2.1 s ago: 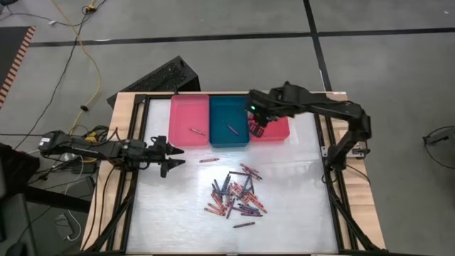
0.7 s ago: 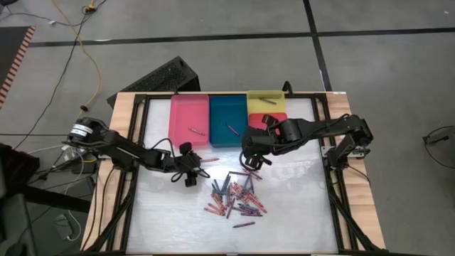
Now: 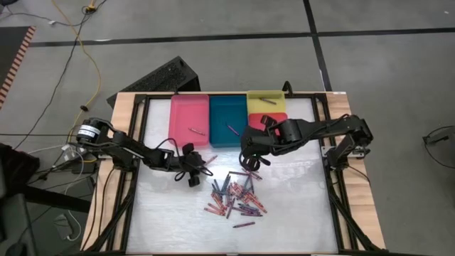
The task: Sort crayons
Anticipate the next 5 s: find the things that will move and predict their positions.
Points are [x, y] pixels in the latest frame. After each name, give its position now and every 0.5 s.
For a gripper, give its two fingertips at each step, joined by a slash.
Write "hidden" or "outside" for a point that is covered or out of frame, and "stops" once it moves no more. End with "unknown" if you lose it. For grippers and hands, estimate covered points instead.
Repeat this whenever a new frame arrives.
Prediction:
pink crayon: [209, 161] [211, 163] [211, 162] [200, 156] [198, 154] [198, 153] [196, 149] [197, 149] stops
robot's left gripper: [202, 163]/[202, 167] [205, 166]/[205, 167] [208, 165]/[208, 165] [196, 156]/[196, 157] [194, 156]/[194, 156] [194, 154]/[194, 155] [193, 151]/[193, 151] stops
robot's right gripper: [248, 144]/[249, 140] [243, 150]/[244, 147] [243, 156]/[245, 153] [230, 163]/[233, 159] [207, 160]/[210, 150] [206, 158]/[209, 145] [206, 155]/[209, 142] [206, 152]/[209, 140] [200, 155]/[203, 141] [189, 157]/[193, 143] [192, 155]/[194, 147]

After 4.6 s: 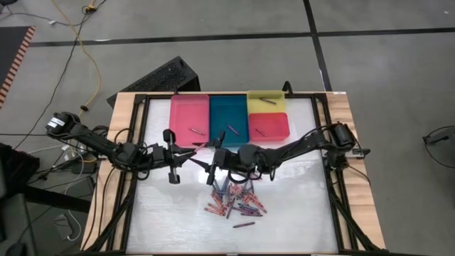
pink crayon: [198, 149] [201, 149] [203, 150] [207, 132] [204, 132] [201, 132] [194, 137] [181, 133] stops
robot's left gripper: [196, 150]/[196, 150] [196, 150]/[196, 150] [196, 148]/[197, 149] [195, 144]/[198, 151] [195, 151]/[197, 158] [195, 152]/[197, 159] [196, 158]/[197, 165] [199, 168]/[198, 176] [210, 178]/[208, 186] [223, 193]/[220, 200] [224, 192]/[221, 198]
robot's right gripper: [190, 158]/[194, 144] [193, 153]/[194, 147] [196, 145]/[196, 144] [202, 126]/[202, 126] [199, 123]/[200, 123] [199, 128]/[201, 125] [210, 116]/[213, 110] [245, 142]/[246, 134] [237, 160]/[239, 152] [237, 165]/[238, 157] [238, 168]/[239, 160]

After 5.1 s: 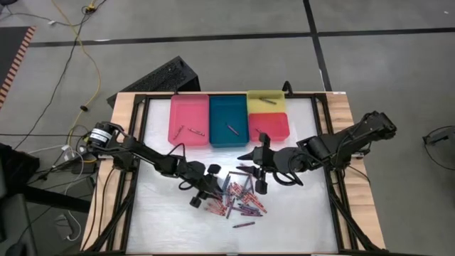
dark blue crayon: [218, 187] [218, 187] [218, 187] [218, 187] [218, 187] [220, 190] [225, 192] [225, 190] [221, 185] [221, 183] [225, 181]
robot's left gripper: [223, 192]/[220, 198] [223, 189]/[220, 195] [224, 187]/[222, 193] [223, 184]/[221, 190] [221, 188]/[219, 194] [220, 189]/[219, 194] [221, 191]/[221, 191] [223, 189]/[223, 190] [224, 184]/[224, 186] [221, 182]/[220, 185] [221, 181]/[221, 182]

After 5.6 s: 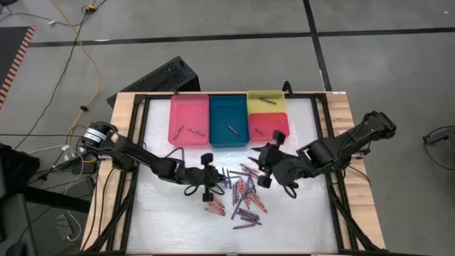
dark blue crayon: [230, 178] [218, 167] [214, 167] [213, 168] [213, 168] [215, 167] [215, 167] [215, 167] [215, 169] [217, 161] [231, 142]
robot's left gripper: [226, 177]/[226, 178] [216, 167]/[216, 168] [213, 169]/[213, 170] [213, 169]/[213, 170] [213, 168]/[213, 169] [213, 168]/[213, 169] [213, 167]/[213, 169] [213, 167]/[213, 168] [214, 168]/[214, 169] [215, 166]/[215, 171] [211, 158]/[213, 167]
robot's right gripper: [250, 157]/[253, 149] [254, 161]/[258, 155] [238, 159]/[241, 153] [232, 159]/[233, 152] [215, 168]/[218, 154] [216, 177]/[218, 163] [216, 176]/[217, 161] [215, 173]/[215, 161] [215, 167]/[215, 167] [216, 164]/[216, 163] [243, 122]/[243, 122]

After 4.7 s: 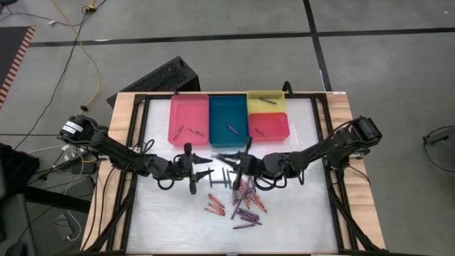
dark blue crayon: [218, 156] [239, 132] [252, 116] hidden hidden hidden hidden hidden [266, 102] stops
robot's left gripper: [213, 160]/[215, 169] [211, 158]/[213, 168] [209, 160]/[212, 169] [209, 159]/[212, 168] [209, 157]/[212, 167] [209, 157]/[212, 167] [209, 160]/[212, 169] [211, 171]/[212, 181] stops
robot's right gripper: [219, 155]/[219, 154] [244, 113]/[245, 113] [255, 103]/[256, 103] [264, 97]/[264, 97] [271, 98]/[272, 97] [270, 99]/[272, 98] [253, 113]/[255, 112] [243, 152]/[243, 150] [246, 178]/[246, 175] [244, 171]/[245, 169] [238, 171]/[239, 169]

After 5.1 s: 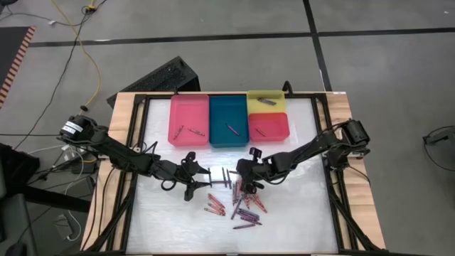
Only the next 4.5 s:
purple crayon: [239, 173] [240, 170] [240, 170] [240, 171] [237, 144] [237, 131] [237, 121] [236, 120] [236, 121] [244, 116]
red crayon: hidden hidden hidden hidden [252, 170] [255, 167] [258, 163] [260, 160] [261, 156] [263, 154]
dark blue crayon: hidden [253, 184] [253, 184] [253, 184] [255, 182] [259, 181] [264, 180] [268, 179] stops
robot's left gripper: [211, 173]/[211, 183] [211, 173]/[211, 183] [211, 172]/[211, 182] [211, 172]/[211, 182] [206, 154]/[207, 165] [202, 129]/[205, 139] [200, 120]/[203, 129] [200, 116]/[203, 124] [202, 122]/[205, 129] [207, 152]/[206, 160]
robot's right gripper: [238, 172]/[239, 169] [238, 173]/[239, 170] [238, 172]/[239, 170] [239, 171]/[239, 170] [234, 145]/[234, 145] [239, 121]/[239, 120] [235, 118]/[235, 118] [232, 122]/[232, 121] [229, 123]/[230, 121] [244, 141]/[245, 138]

